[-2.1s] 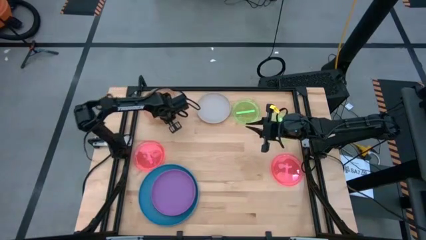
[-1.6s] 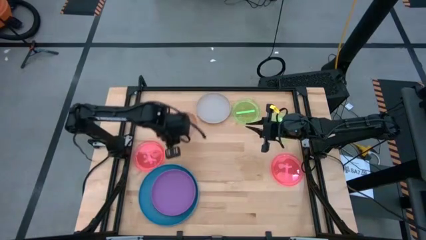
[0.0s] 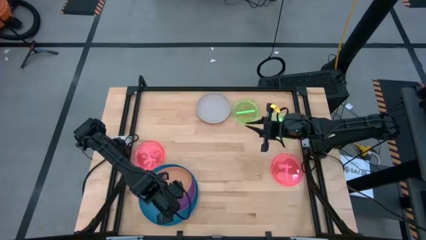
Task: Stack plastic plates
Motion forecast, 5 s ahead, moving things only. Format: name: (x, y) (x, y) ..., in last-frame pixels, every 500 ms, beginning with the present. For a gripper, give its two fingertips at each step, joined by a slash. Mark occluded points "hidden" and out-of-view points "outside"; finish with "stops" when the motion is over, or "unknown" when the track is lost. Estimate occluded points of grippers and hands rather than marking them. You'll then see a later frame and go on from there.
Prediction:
robot's left gripper: (171, 202)/(171, 204) (173, 198)/(174, 203) (173, 197)/(174, 203) (186, 177)/(186, 183) (208, 132)/(208, 137) (213, 113)/(214, 118) (213, 120)/(213, 124) (214, 118)/(214, 123) (213, 128)/(213, 133) (214, 124)/(214, 129) (215, 124)/(215, 129)
robot's right gripper: (245, 125)/(246, 123) (245, 125)/(246, 123) (245, 125)/(246, 123) (245, 125)/(246, 123) (245, 125)/(246, 123) (246, 125)/(246, 124) (246, 126)/(246, 124) (246, 126)/(246, 124) (246, 126)/(246, 125) (251, 126)/(251, 125) (256, 121)/(257, 120)

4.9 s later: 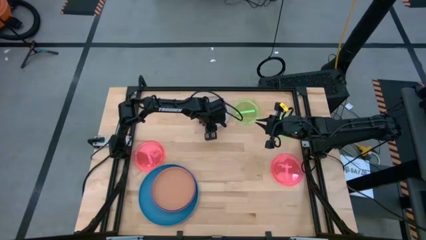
grey plastic plate: (213, 111) (213, 111) (213, 112) (210, 117) (202, 136) (186, 171) (178, 183) (178, 181) (177, 181) (179, 172) (184, 150)
robot's left gripper: (215, 123)/(215, 128) (214, 126)/(215, 131) (214, 129)/(215, 131) (212, 130)/(212, 130) (201, 152)/(201, 153) (182, 186)/(182, 188) (176, 197)/(176, 199) (177, 195)/(178, 196) (177, 194)/(177, 196) (177, 188)/(178, 194) (183, 178)/(183, 184)

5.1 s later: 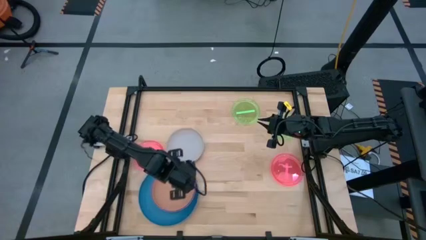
grey plastic plate: (185, 145) (185, 146) (184, 147) (185, 147) (185, 147) (186, 149) (186, 149) (186, 147) (196, 135) (195, 141) (184, 160)
robot's left gripper: (185, 173)/(186, 179) (195, 144)/(197, 149) (202, 140)/(206, 144) (203, 145)/(207, 149) (205, 145)/(209, 149) (204, 146)/(208, 150) (204, 147)/(207, 151) (205, 148)/(207, 152) (205, 149)/(205, 150) (199, 154)/(199, 154) (186, 184)/(186, 184)

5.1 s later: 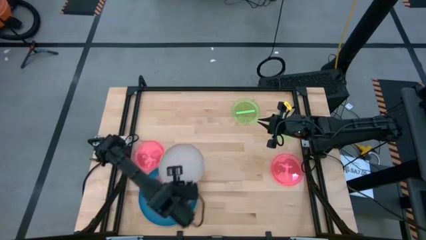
grey plastic plate: (181, 165) (178, 171) (175, 176) (175, 183) (173, 186) stops
robot's left gripper: (184, 186)/(184, 187) (178, 193)/(178, 193) (173, 201)/(172, 202) (172, 202)/(172, 203) (171, 205)/(171, 207) (169, 200)/(168, 205) (172, 187)/(172, 192) (180, 163)/(180, 169) (179, 142)/(180, 148) (180, 139)/(181, 145) (168, 142)/(169, 147)

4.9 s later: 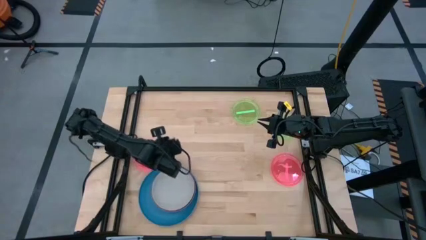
translucent pink plate: (149, 155) (149, 155) (149, 155) (149, 155) (150, 156) (153, 154) (156, 153) (158, 151) (169, 142) (180, 167) (178, 184)
robot's left gripper: (172, 141)/(174, 146) (162, 146)/(163, 151) (159, 142)/(158, 146) (159, 139)/(158, 144) (159, 142)/(158, 146) (160, 142)/(160, 145) (160, 142)/(159, 142) (161, 136)/(161, 136) (168, 126)/(168, 126) (178, 144)/(178, 144) (177, 170)/(177, 170)

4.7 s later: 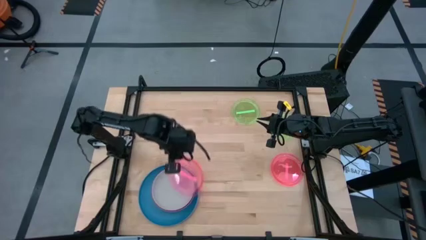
translucent pink plate: (185, 177) (174, 189) stops
robot's left gripper: (183, 157)/(183, 157) (173, 173)/(173, 173) (172, 172)/(172, 173) (180, 159)/(180, 161) (192, 151)/(191, 154) (181, 135)/(181, 137) (173, 116)/(173, 118) (165, 114)/(166, 116) stops
robot's right gripper: (256, 120)/(257, 119) (256, 120)/(257, 119) (256, 120)/(257, 119) (256, 120)/(257, 119) (253, 117)/(254, 116) (243, 113)/(243, 112) (236, 111)/(236, 110) (239, 125)/(239, 124) (237, 123)/(239, 117) (238, 121)/(239, 118) (236, 120)/(236, 120)

